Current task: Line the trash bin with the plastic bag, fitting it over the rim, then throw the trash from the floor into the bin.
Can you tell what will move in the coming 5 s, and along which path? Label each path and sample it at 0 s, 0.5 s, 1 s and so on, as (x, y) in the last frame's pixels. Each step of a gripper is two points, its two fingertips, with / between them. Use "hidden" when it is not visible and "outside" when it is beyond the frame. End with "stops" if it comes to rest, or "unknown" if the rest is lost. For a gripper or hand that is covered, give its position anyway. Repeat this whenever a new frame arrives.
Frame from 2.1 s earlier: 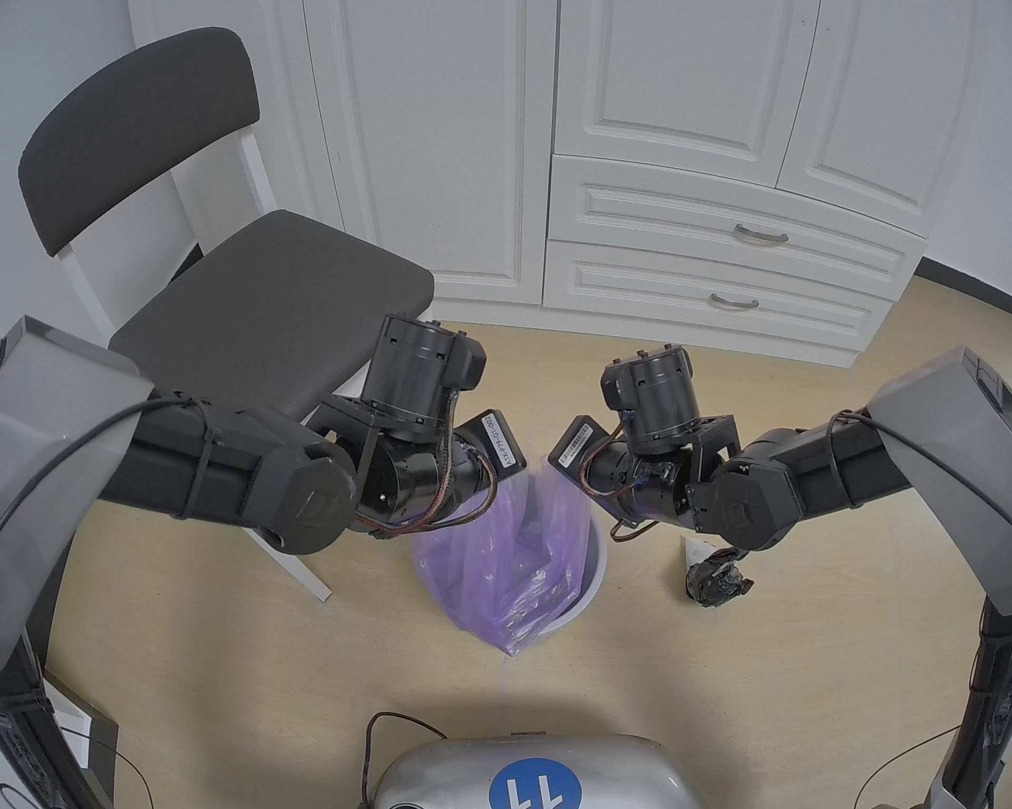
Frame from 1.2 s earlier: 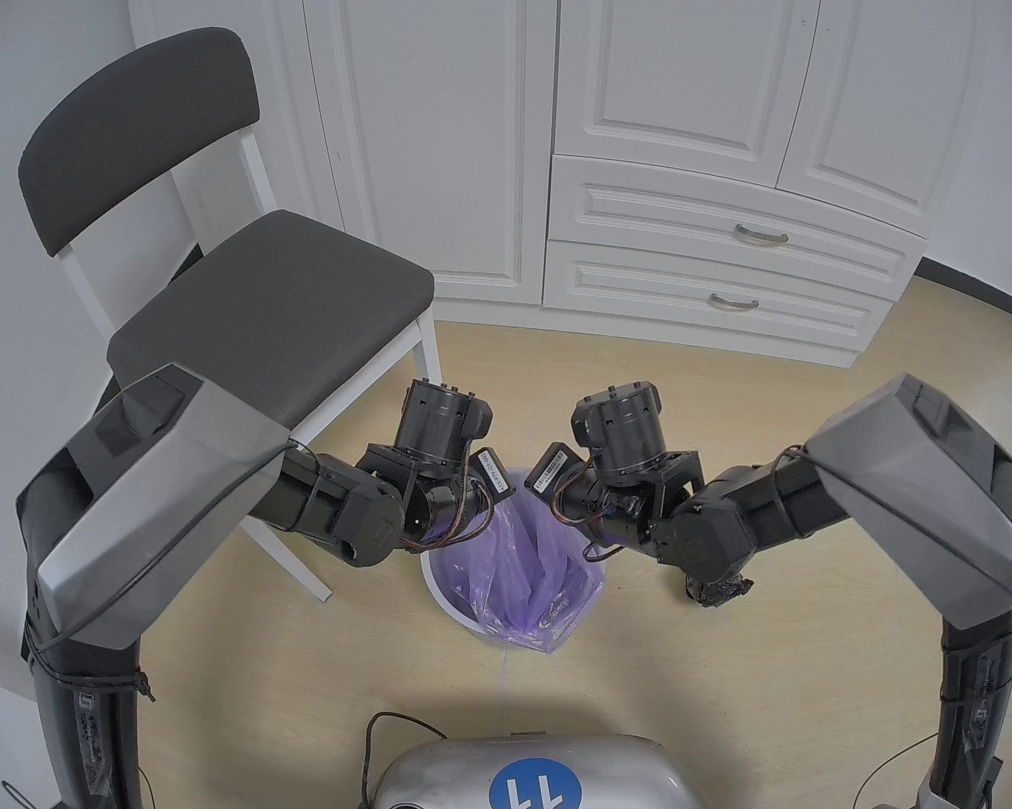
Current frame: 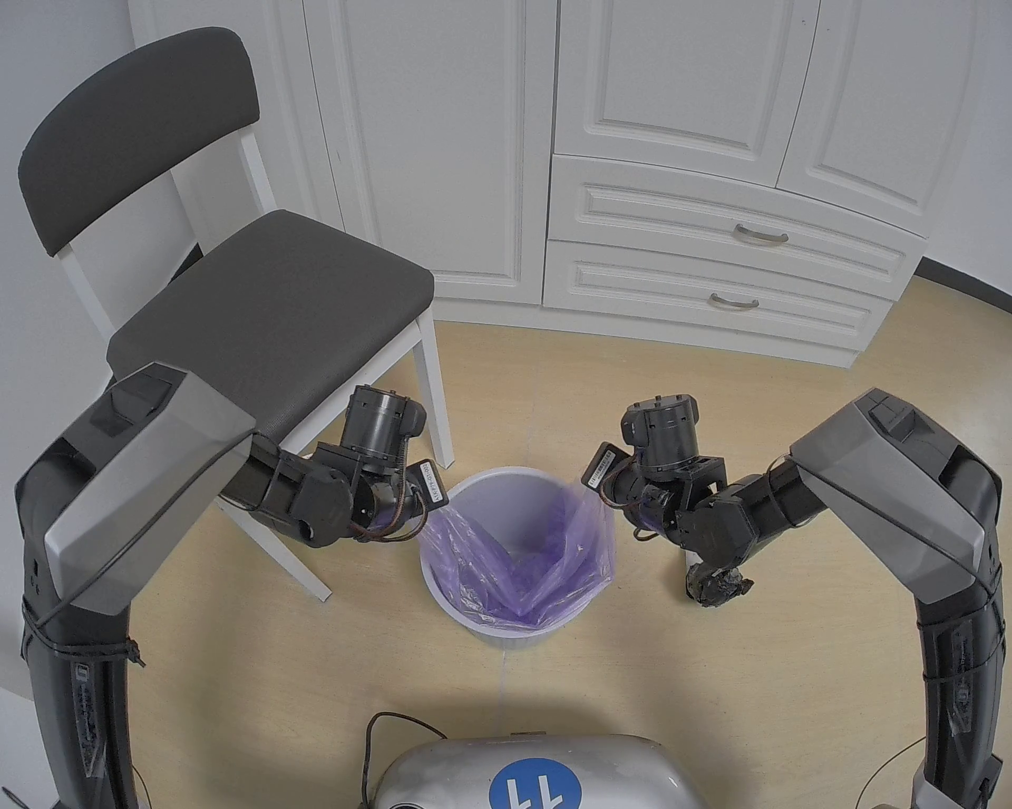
purple plastic bag: (522, 562) (527, 558) (534, 550) (532, 562) (530, 574) (528, 586) (525, 584) (522, 581) (518, 584) (512, 598) (525, 599)
robot's left gripper: (412, 497)/(416, 495) (358, 518)/(362, 518) (348, 544)/(352, 544) (345, 577)/(348, 578) (342, 602)/(346, 604) (366, 588)/(370, 590) (367, 573)/(371, 575) (365, 591)/(369, 592) stops
robot's right gripper: (606, 471)/(609, 473) (685, 514)/(689, 514) (726, 540)/(730, 538) (727, 591)/(730, 589) (733, 619)/(736, 616) (704, 584)/(707, 582) (676, 552)/(680, 551) (692, 562)/(695, 561) (686, 567)/(689, 565) (650, 584)/(697, 558) (658, 597)/(693, 568)

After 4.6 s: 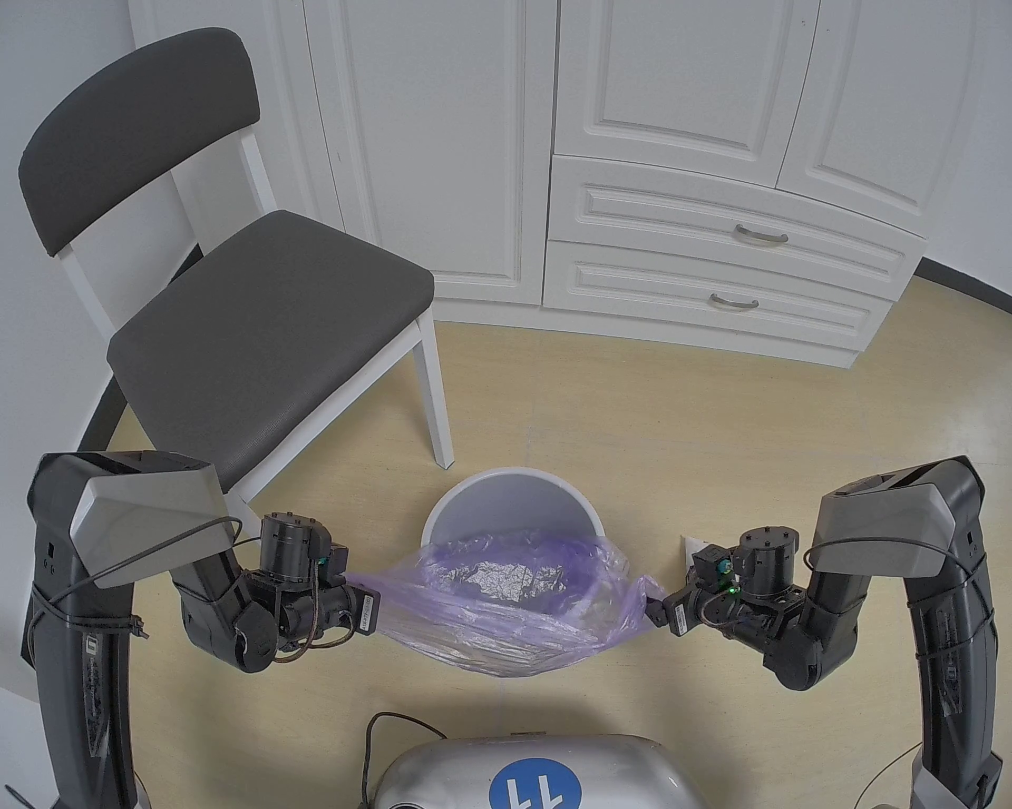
purple plastic bag: (511, 602) (528, 599) (542, 583) (534, 586) (534, 594) (530, 593) (520, 594) (520, 593) stops
robot's left gripper: (364, 587)/(368, 588) (362, 583)/(366, 584) (359, 584)/(363, 585) (355, 586)/(359, 587) (366, 578)/(370, 580) (375, 563)/(383, 565) (351, 565)/(416, 589) (357, 553)/(424, 576) (364, 543)/(432, 565) stops
robot's right gripper: (638, 594)/(694, 559) (676, 596)/(704, 570) (714, 592)/(735, 574) (728, 587)/(746, 570) (722, 549)/(753, 533) (669, 512)/(738, 483) (586, 598)/(661, 541) (549, 657)/(619, 594) (519, 622)/(594, 574) (517, 611)/(592, 568) (549, 575)/(554, 573)

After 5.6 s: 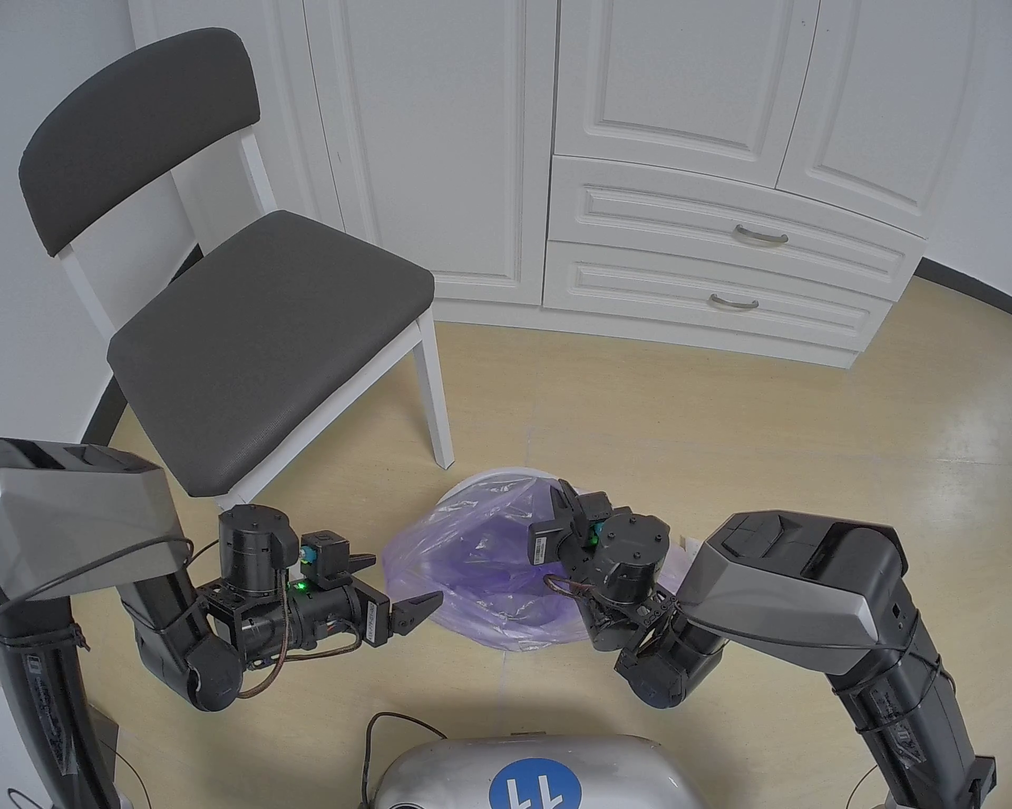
purple plastic bag: (522, 564) (527, 550) (528, 531) stops
robot's left gripper: (372, 559)/(438, 593) (351, 520)/(420, 557) (333, 495)/(404, 531) (330, 490)/(401, 525) (335, 501)/(405, 538) (345, 515)/(417, 549) (329, 505)/(399, 537) (300, 475)/(369, 506) stops
robot's right gripper: (557, 486)/(561, 485) (540, 454)/(544, 454) (517, 407)/(521, 406) (515, 429)/(523, 427) (485, 437)/(556, 417) (526, 509)/(599, 475) (511, 639)/(579, 580) (458, 639)/(521, 587) (450, 643)/(512, 597) (485, 623)/(489, 621) (496, 623)/(499, 620)

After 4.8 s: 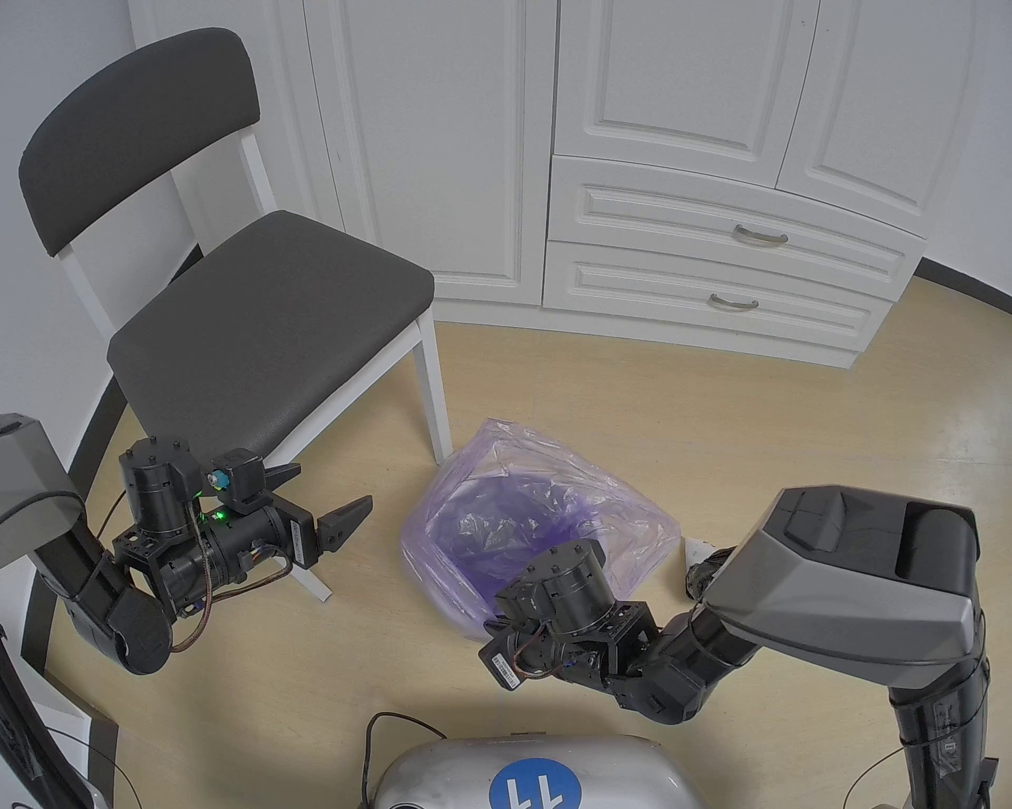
robot's left gripper: (297, 469)/(366, 499) (297, 469)/(366, 499) (297, 468)/(366, 499) (300, 471)/(369, 501) (316, 479)/(386, 512) (339, 500)/(416, 520) (385, 502)/(462, 508) (367, 501)/(440, 503) (357, 497)/(425, 492) (361, 506)/(426, 499) (356, 508)/(417, 496)
robot's right gripper: (491, 625)/(494, 622) (494, 649)/(497, 646) (483, 646)/(486, 643) (440, 650)/(490, 606) (455, 647)/(522, 588) (543, 545)/(625, 515) (588, 493)/(660, 490) (598, 500)/(665, 501) (605, 483)/(671, 489) stops

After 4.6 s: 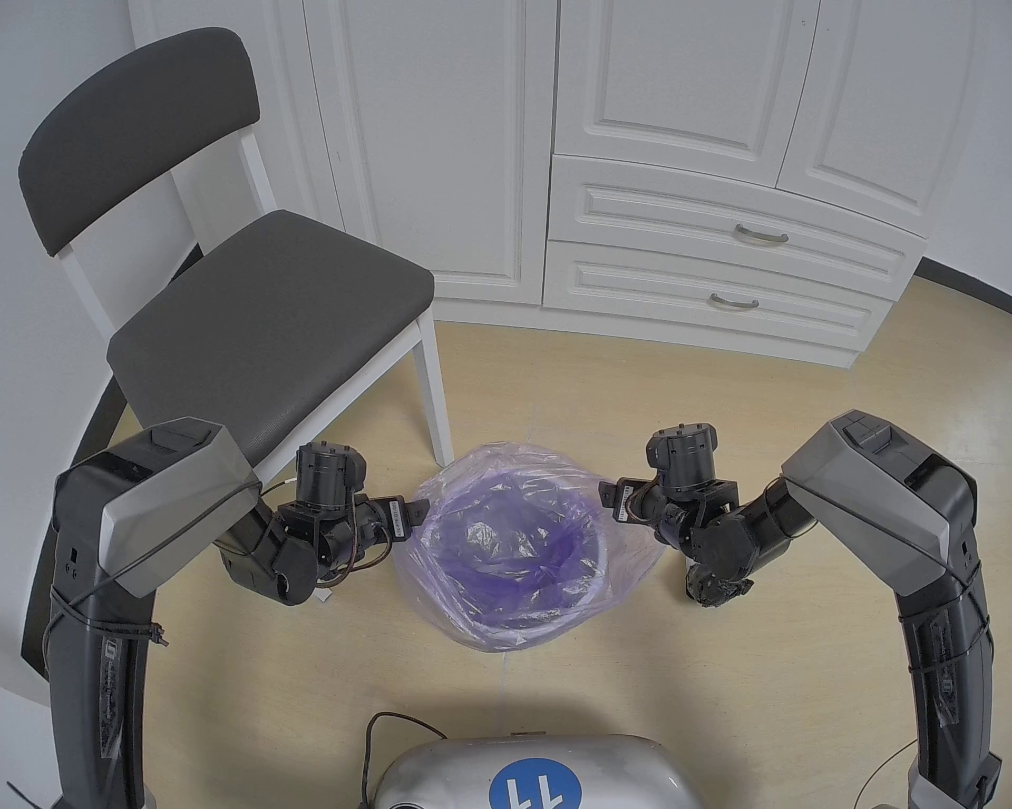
purple plastic bag: (520, 545) (517, 547) (516, 559) (516, 559) (516, 560) (516, 562) (516, 562) (517, 563) (519, 564) (513, 556) (500, 544)
round white trash bin: (512, 556) (512, 556) (512, 556) (512, 556) (512, 556) (512, 556) (512, 556) (514, 556) (517, 555) (509, 547) (493, 534)
robot's left gripper: (359, 509)/(423, 502) (355, 509)/(417, 497) (353, 527)/(414, 516) (345, 515)/(408, 506) (363, 524)/(435, 531) (364, 559)/(435, 579) (346, 570)/(414, 592) (333, 559)/(401, 578) (347, 570)/(413, 580) (355, 565)/(420, 567) (344, 564)/(410, 571)
robot's right gripper: (606, 486)/(672, 492) (611, 487)/(674, 494) (616, 494)/(678, 502) (616, 486)/(681, 493) (618, 524)/(692, 516) (619, 520)/(694, 511) (617, 527)/(692, 517) (619, 542)/(693, 528) (628, 575)/(699, 552) (611, 591)/(680, 573) (588, 560)/(657, 557)

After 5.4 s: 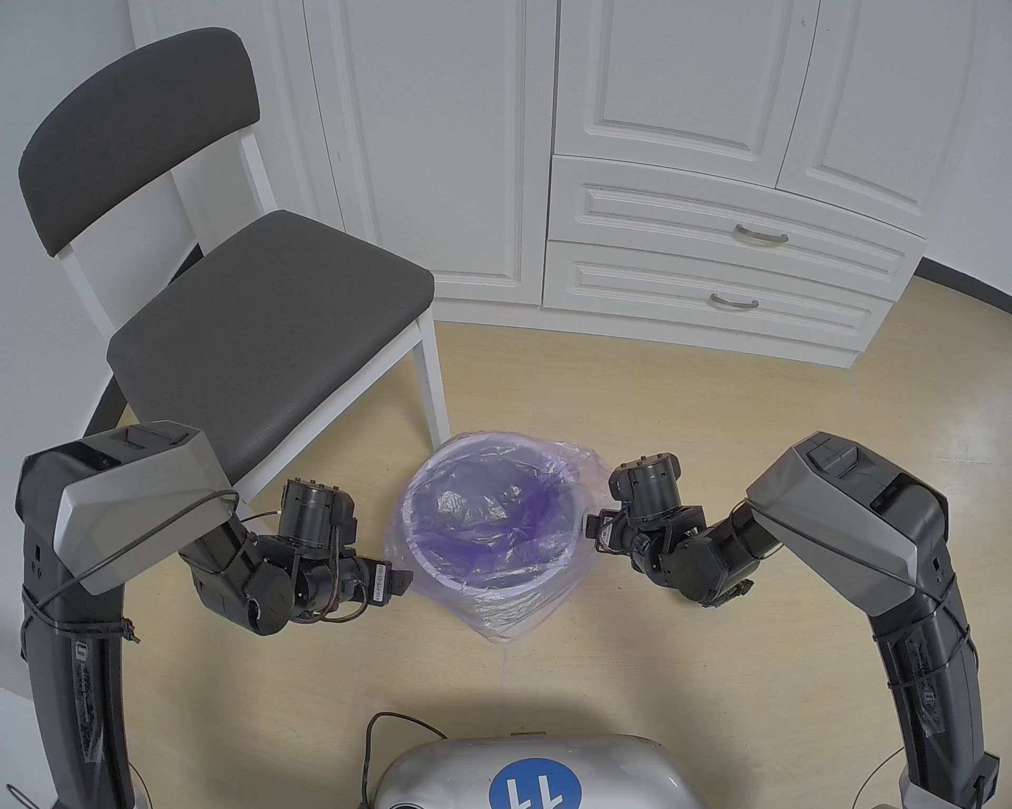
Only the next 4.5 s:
robot's left gripper: (339, 560)/(406, 574) (323, 543)/(389, 556) (329, 531)/(392, 535) (338, 538)/(399, 537) (331, 526)/(393, 525) (329, 521)/(391, 520) (328, 518)/(390, 517) (327, 516)/(390, 515) (327, 515)/(390, 513) (326, 504)/(389, 502)
robot's right gripper: (595, 519)/(661, 525) (621, 565)/(690, 553) (577, 572)/(650, 554) (537, 594)/(609, 578) (527, 598)/(597, 589) (528, 582)/(598, 577) (535, 603)/(607, 590) (529, 612)/(600, 597) (554, 601)/(621, 588) (571, 555)/(635, 540)

